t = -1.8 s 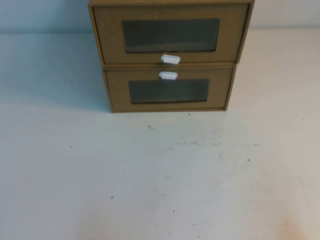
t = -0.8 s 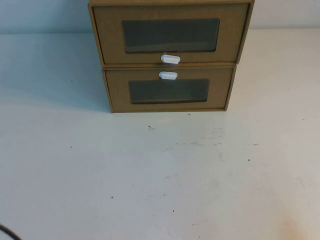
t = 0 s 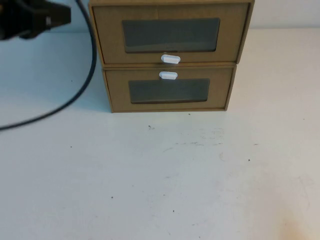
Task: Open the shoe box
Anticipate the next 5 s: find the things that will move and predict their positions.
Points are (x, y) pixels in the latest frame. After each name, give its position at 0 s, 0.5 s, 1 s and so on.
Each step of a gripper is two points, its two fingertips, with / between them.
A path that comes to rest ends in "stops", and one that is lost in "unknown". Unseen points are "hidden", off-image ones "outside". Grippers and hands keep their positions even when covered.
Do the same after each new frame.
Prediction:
brown cardboard shoe box drawer with window: (171, 34) (171, 34) (171, 34) (171, 34) (171, 34) (172, 35) (172, 35) (172, 36) (172, 39) (173, 43) (173, 43)
left gripper: (70, 9)/(70, 21) outside outside outside outside outside outside outside outside (102, 1)/(122, 0) (102, 2)/(122, 1)
right gripper: outside outside outside outside outside outside outside (228, 125)/(233, 157) (189, 94)/(191, 120) (169, 79)/(171, 102) (174, 65)/(175, 89)

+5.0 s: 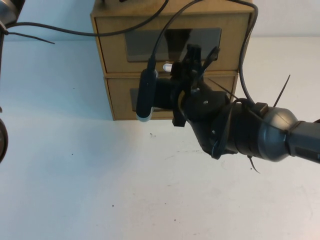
brown cardboard shoe box drawer with window: (173, 43) (173, 44) (172, 40) (173, 41) (173, 43) (173, 43) (174, 43) (174, 44) (175, 51) (177, 63) (177, 83)
right gripper: (174, 65)/(175, 89) (178, 53)/(178, 76) (174, 53)/(174, 76) (170, 61)/(170, 81) (171, 63)/(171, 81) (170, 61)/(170, 77) (170, 61)/(170, 73) (170, 66)/(170, 71) (170, 78)/(170, 83) (171, 107)/(171, 112) (170, 141)/(169, 149)

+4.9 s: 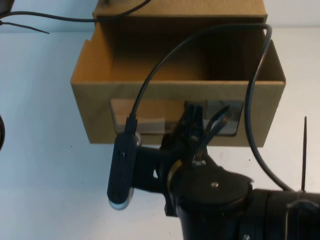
brown cardboard shoe box drawer with window: (178, 82) (175, 90) (173, 94) stops
right gripper: (169, 140)/(169, 146) (172, 145)/(171, 161) (188, 157)/(183, 203) (236, 93)/(237, 157) outside outside outside outside (299, 39)/(302, 53) outside outside

